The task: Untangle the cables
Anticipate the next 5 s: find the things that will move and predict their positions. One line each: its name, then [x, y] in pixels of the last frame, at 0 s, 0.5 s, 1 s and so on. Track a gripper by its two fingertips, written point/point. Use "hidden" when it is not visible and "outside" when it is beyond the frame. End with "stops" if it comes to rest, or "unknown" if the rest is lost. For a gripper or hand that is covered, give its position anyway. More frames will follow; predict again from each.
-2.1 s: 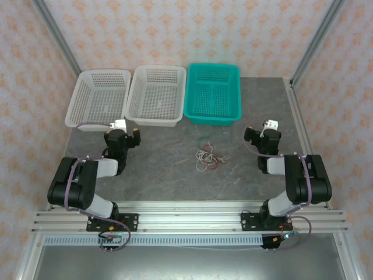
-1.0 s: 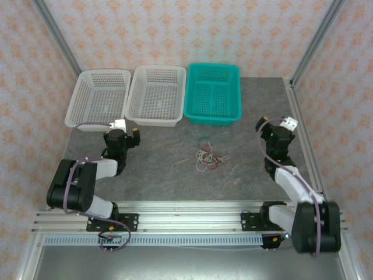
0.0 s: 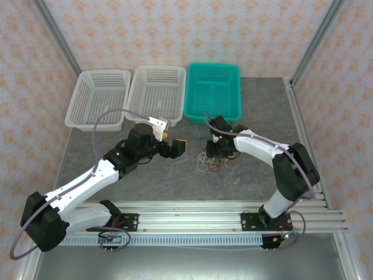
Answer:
green cable: [205, 146] [206, 146] [198, 144] [188, 139] [179, 133] [184, 139] [180, 139] [174, 139] [175, 138] [176, 138] [174, 135]
green cable: [211, 156] [212, 157] [204, 157] [194, 151] [184, 143] [190, 155] [186, 152] [181, 152] hidden hidden hidden
red cable: [215, 161] [214, 161] [204, 160] [194, 154] [183, 147] [191, 160] [185, 157] [177, 159] [182, 158] [187, 156] [192, 157]
red cable: [209, 157] [208, 157] [198, 156] [189, 150] [181, 144] [188, 157] [183, 154] [175, 155] [180, 154] [185, 153] [191, 154]
white cable: [208, 160] [207, 159] [197, 158] [190, 153] [184, 147] [192, 162] [186, 160] [180, 162] [183, 160] [187, 158] [192, 158]
robot's left gripper: [167, 135]/[185, 142] [172, 134]/[188, 131] [189, 134]/[196, 131] [184, 122]/[184, 122] [160, 111]/[160, 111] [176, 127]/[177, 127] [178, 126]/[178, 126] [164, 120]/[164, 120] [167, 123]/[167, 123] [169, 128]/[169, 128] [160, 123]/[160, 123]
robot's right gripper: [210, 154]/[216, 154] [209, 150]/[210, 150] [200, 150]/[200, 150] [205, 144]/[206, 144] [224, 146]/[225, 146] [193, 140]/[205, 138] [185, 148]/[192, 149] [209, 154]/[213, 155] [188, 141]/[199, 140] [176, 142]/[191, 139] [183, 147]/[189, 146]

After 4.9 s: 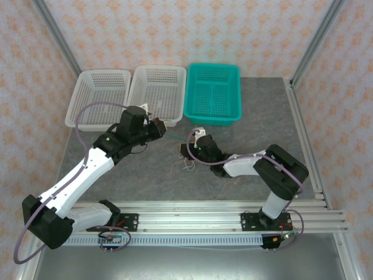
green cable: [174, 136] [171, 131] [149, 131] [136, 99] [123, 93] [109, 103] stops
green cable: hidden hidden hidden [220, 156] [220, 156] [220, 156] [220, 156] [220, 156] [220, 156] [213, 155] [203, 154]
red cable: [189, 156] [205, 163] [219, 170] [219, 165] [219, 163] [219, 163] [219, 163] [219, 163] [219, 163] [212, 162] [203, 161]
red cable: [188, 153] [203, 160] [216, 167] [215, 162] [215, 159] [215, 159] [215, 159] [215, 159] [215, 159] [208, 158] [199, 155]
white cable: [189, 157] [205, 164] [219, 170] [219, 165] [219, 163] [219, 163] [219, 163] [219, 163] [219, 163] [212, 163] [204, 163]
robot's left gripper: [164, 125]/[164, 125] [137, 113]/[137, 113] [120, 103]/[120, 103] [106, 82]/[106, 82] [62, 62]/[62, 62] [67, 81]/[67, 80] [76, 90]/[84, 85] [87, 84]/[99, 76] [160, 96]/[172, 94] [172, 121]/[185, 124] [167, 128]/[179, 132]
robot's right gripper: [183, 145]/[189, 144] [197, 150]/[204, 151] [216, 155]/[228, 158] [212, 134]/[227, 137] [213, 133]/[229, 136] [214, 134]/[229, 138] [214, 135]/[229, 138] [214, 133]/[230, 137] [211, 144]/[230, 150] [210, 150]/[213, 150] [196, 154]/[197, 153]

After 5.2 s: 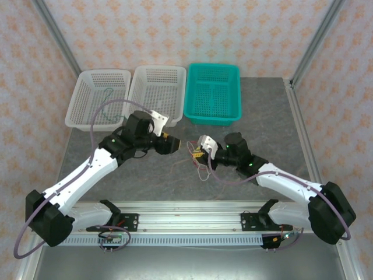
green cable: [199, 153] hidden hidden hidden hidden [195, 157] [195, 156] [195, 153] [191, 159] [188, 157] [178, 150]
red cable: [200, 160] [199, 163] [200, 164] [199, 164] [198, 163] [198, 163] [199, 162] [221, 156] [221, 161] [216, 162] [188, 163]
red cable: [196, 155] [195, 157] [196, 159] [195, 159] [194, 160] [193, 160] [194, 160] [198, 153] [197, 156] [193, 157] [181, 155]
white cable: [201, 163] [201, 166] [201, 167] [200, 166] [198, 165] [196, 163] [195, 163] [211, 151] [211, 157] [209, 160] [186, 159]
robot's left gripper: [169, 137]/[180, 142] [184, 148]/[187, 157] [194, 148]/[194, 154] [195, 152]/[195, 152] [181, 145]/[181, 145] [185, 152]/[185, 152] [185, 149]/[186, 149] [178, 150]/[178, 150] [179, 152]/[179, 152] [176, 147]/[176, 147] [151, 143]/[151, 143]
robot's right gripper: [194, 154]/[195, 153] [190, 157]/[190, 155] [190, 158]/[191, 156] [191, 157]/[192, 155] [213, 143]/[221, 143] [192, 146]/[201, 145] [191, 147]/[195, 147] [226, 145]/[226, 145] [212, 137]/[223, 138] [195, 152]/[205, 152] [230, 152]/[236, 154]

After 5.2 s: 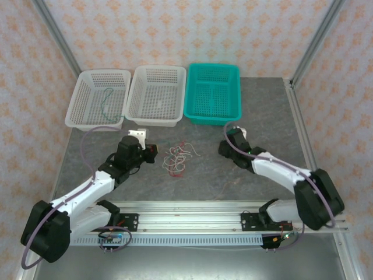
green cable: [174, 148] [178, 150] [184, 152] [206, 147] [203, 142] [199, 142] [197, 140] [190, 136] [184, 131] [150, 98] [114, 84]
red cable: [177, 163] [180, 171] [184, 174] [210, 156] [212, 153] [208, 156] [213, 155] [216, 153] [226, 156] [229, 157] [230, 157]
red cable: [177, 155] [178, 160] [179, 162] [189, 155] [197, 158] [194, 160] [200, 159] [200, 157] [208, 152] [210, 151] [210, 150]
white cable: [177, 158] [179, 166] [183, 169] [205, 159] [207, 156] [203, 159] [209, 160] [209, 156] [211, 150] stops
robot's left gripper: [156, 146]/[156, 146] [168, 144]/[168, 144] [165, 142]/[165, 142] [155, 142]/[155, 142] [169, 136]/[180, 144] [189, 134]/[197, 143] [178, 134]/[179, 134] [166, 138]/[166, 138] [158, 126]/[158, 126] [139, 96]/[140, 95] [86, 74]/[86, 73]
robot's right gripper: [223, 147]/[232, 149] [173, 143]/[184, 135] [181, 144]/[188, 141] [219, 145]/[220, 146] [214, 134]/[215, 134] [204, 142]/[205, 141] [212, 144]/[216, 145] [216, 146]/[221, 149] [232, 149]/[239, 154] [229, 117]/[243, 127] [225, 115]/[238, 126]

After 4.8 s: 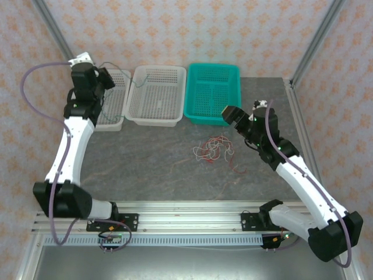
green cable: [125, 75] [104, 94] [97, 104] stops
red cable: [230, 157] [230, 157] [230, 157] [230, 157] [229, 156] [228, 155] [226, 155] [223, 153] [216, 140] [214, 124] [217, 108]
white cable: [213, 149] [213, 149] [213, 149] [213, 149] [212, 149] [212, 148] [211, 148] [210, 149] [212, 149] [212, 145] [210, 140]
robot's left gripper: [101, 71]/[101, 71] [77, 86]/[88, 78] [102, 86]/[122, 75] [181, 145]/[201, 149] [190, 150]/[210, 155] [192, 146]/[212, 153] [190, 145]/[210, 153] [190, 142]/[210, 152] [189, 128]/[204, 142] [205, 117]/[220, 129] [203, 124]/[209, 127]
robot's right gripper: [226, 111]/[240, 121] [227, 117]/[240, 128] [227, 122]/[242, 133] [229, 150]/[245, 158] [229, 167]/[242, 171] [221, 167]/[234, 169] [225, 166]/[238, 164] [231, 167]/[231, 167] [217, 123]/[217, 123] [200, 108]/[201, 108] [217, 87]/[217, 87]

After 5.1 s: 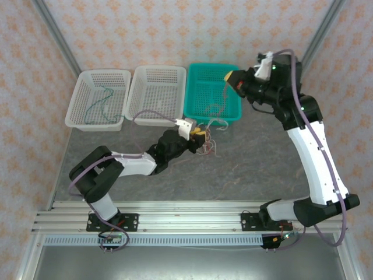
red cable: [218, 105] [237, 86] [218, 82] [208, 91] [210, 100] stops
red cable: [207, 143] [216, 144] [217, 145] [217, 145] [217, 145] [216, 145] [218, 144] [216, 144] [212, 150] [209, 159] [205, 168]
white cable: [209, 139] [212, 142] [213, 141] [213, 141] [213, 141] [213, 141] [215, 139] [214, 142] [209, 149] [204, 157] [199, 166]
robot's left gripper: [200, 129]/[205, 132] [184, 142]/[191, 146] [172, 111]/[188, 123] [153, 118]/[174, 129] [165, 130]/[185, 136] [178, 130]/[197, 135] [179, 130]/[198, 135] [186, 130]/[204, 136] [187, 133]/[205, 140] [187, 143]/[200, 147] [198, 146]/[203, 147]
robot's right gripper: [226, 79]/[226, 79] [248, 53]/[248, 53] [210, 66]/[210, 66] [204, 80]/[208, 83] [218, 98]/[227, 102] [227, 137]/[235, 144] [222, 142]/[223, 143] [231, 133]/[231, 133] [209, 154]/[212, 154] [207, 153]/[211, 154] [209, 161]/[213, 162]

